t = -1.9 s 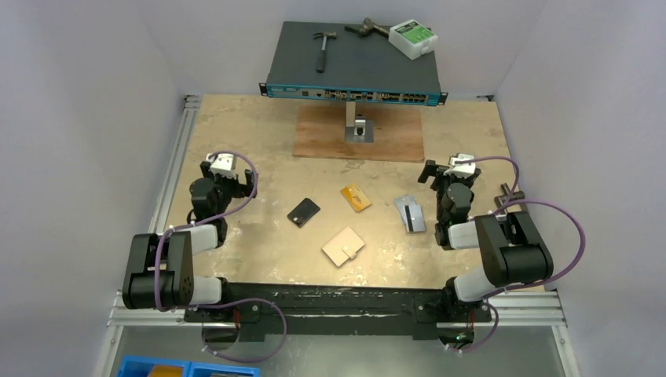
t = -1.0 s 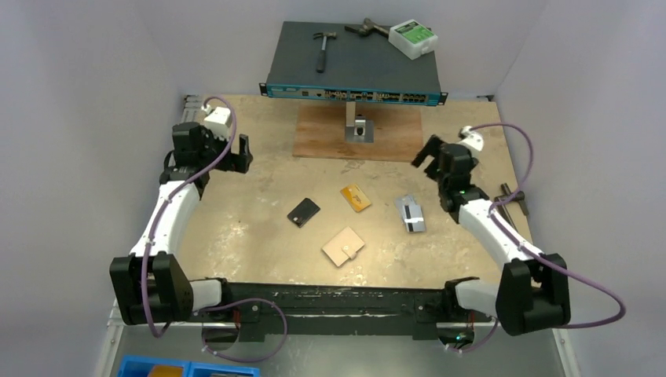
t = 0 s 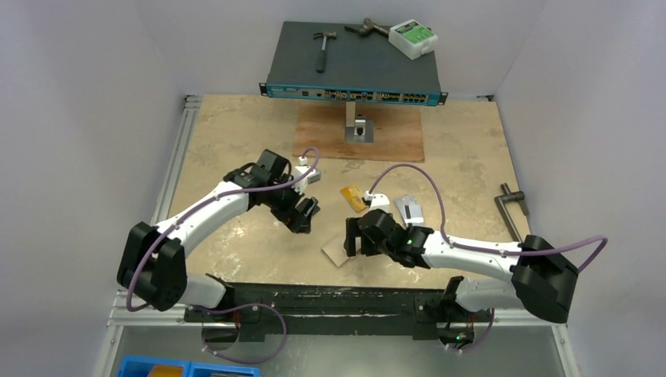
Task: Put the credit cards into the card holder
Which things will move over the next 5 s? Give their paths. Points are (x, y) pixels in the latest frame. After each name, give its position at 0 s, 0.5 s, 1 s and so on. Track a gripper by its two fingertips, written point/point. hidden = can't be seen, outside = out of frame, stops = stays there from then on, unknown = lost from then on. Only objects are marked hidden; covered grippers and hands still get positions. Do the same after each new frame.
beige card holder: (343, 247) (341, 246) (339, 246) (343, 240) (350, 233) (347, 228) (341, 230) (336, 229) (333, 221) hidden hidden
robot's left gripper: (292, 213)/(310, 231) (312, 218)/(327, 237) (321, 233)/(331, 246) (324, 225)/(336, 244) (325, 212)/(335, 229) (333, 207)/(337, 228) (334, 222)/(332, 229) (330, 225)/(330, 227) (327, 206)/(328, 206) stops
robot's right gripper: (345, 244)/(371, 240) (350, 238)/(367, 239) (352, 240)/(355, 240) (355, 232)/(356, 231) (358, 221)/(359, 221) (349, 218)/(350, 217) (342, 218)/(343, 218) (340, 210)/(349, 204) (348, 205)/(373, 198) (337, 220)/(355, 212) (340, 211)/(348, 208)

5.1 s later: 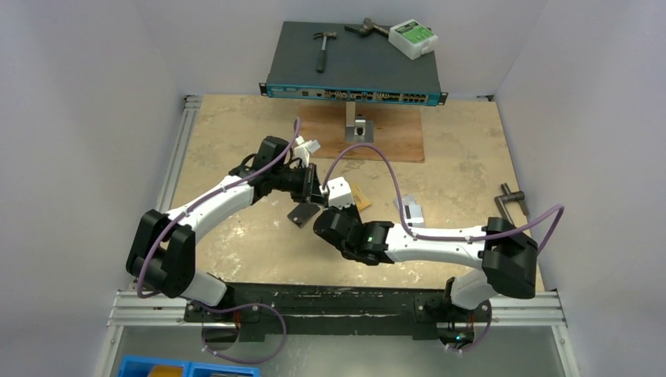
robot's right gripper: (341, 209)/(347, 208) (347, 206)/(349, 206) (352, 201)/(354, 200) (344, 206)/(361, 202) (337, 212)/(353, 206) (332, 214)/(349, 208) (339, 213)/(347, 210) (334, 207)/(347, 203) (332, 203)/(338, 201) (338, 194)/(339, 194) (339, 193)/(354, 190)

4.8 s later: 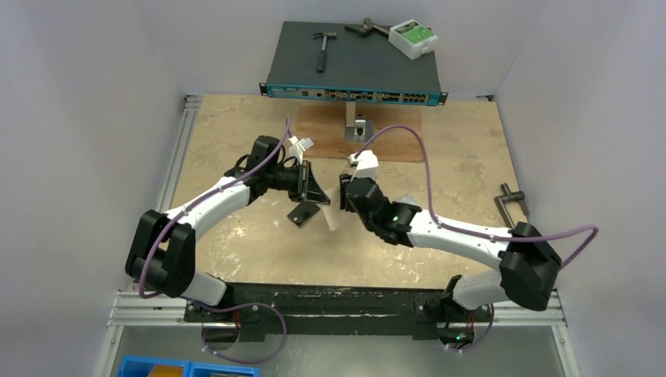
beige card holder: (332, 210) (325, 203) (316, 198) (326, 200) (326, 208) (325, 218) (324, 225) (329, 199) (325, 193) (320, 191) (315, 192)
robot's left gripper: (329, 202)/(330, 201) (322, 198)/(322, 198) (309, 196)/(310, 197) (316, 193)/(316, 194) (315, 207)/(315, 207) (316, 217)/(316, 218) (316, 213)/(316, 219) (312, 206)/(317, 217) (318, 196)/(320, 200) (318, 197)/(319, 197) (312, 196)/(313, 196)
robot's right gripper: (341, 190)/(354, 187) (337, 202)/(350, 201) (339, 208)/(353, 206) (342, 217)/(357, 198) (323, 219)/(331, 195) (318, 214)/(318, 200) (321, 211)/(321, 210) (330, 184)/(330, 182) (330, 178)/(330, 178) (325, 179)/(327, 177) (334, 168)/(350, 161)

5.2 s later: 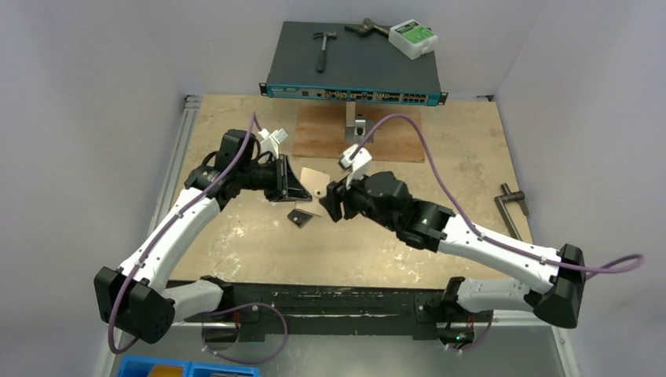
robot's right gripper: (321, 198)/(337, 186) (322, 196)/(337, 182) (320, 202)/(333, 188) (318, 195)/(324, 189) (322, 190)/(323, 189) (325, 187)/(327, 187) (341, 177)/(343, 177) (327, 192)/(342, 182) (321, 199)/(334, 187) (317, 193)/(324, 186) (318, 184)/(319, 183)

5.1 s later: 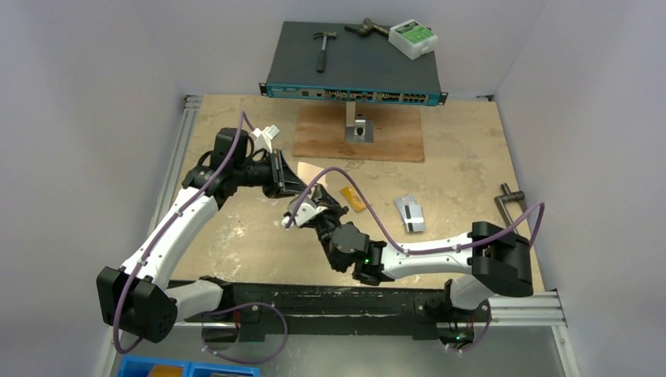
beige card holder: (310, 184) (311, 184) (311, 187) (313, 193) (332, 212) (338, 219) (341, 224) (344, 230) (348, 235) stops
robot's left gripper: (309, 192)/(311, 191) (309, 190)/(310, 189) (310, 193)/(311, 192) (310, 199)/(312, 198) (330, 216)/(331, 216) (333, 232)/(345, 229) (326, 213)/(341, 213) (288, 191)/(302, 201) (280, 186)/(292, 204) (283, 184)/(289, 209) (288, 193)/(289, 219)
robot's right gripper: (318, 183)/(319, 182) (319, 180)/(320, 179) (336, 164)/(338, 164) (333, 167)/(355, 165) (335, 196)/(355, 195) (367, 203)/(385, 204) (359, 206)/(375, 205) (321, 204)/(336, 202) (332, 225)/(338, 224) (313, 196)/(326, 194) (310, 204)/(324, 201)

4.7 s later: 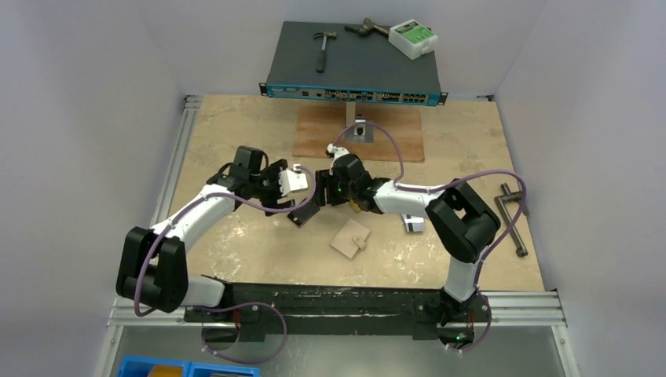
robot's left gripper: (284, 182)/(288, 207) (291, 191)/(291, 217) (295, 188)/(295, 214) (303, 181)/(302, 207) (306, 174)/(305, 198) (290, 168)/(294, 194) (284, 171)/(291, 196) (285, 170)/(291, 196) (285, 176)/(288, 202) (292, 183)/(291, 209) (300, 185)/(298, 212)
robot's right gripper: (312, 199)/(326, 196) (308, 204)/(322, 200) (306, 204)/(320, 200) (308, 202)/(321, 201) (309, 201)/(322, 200) (313, 200)/(326, 199) (321, 223)/(335, 221) (303, 224)/(314, 225) (303, 216)/(315, 218) (304, 210)/(317, 214) (308, 210)/(320, 214)

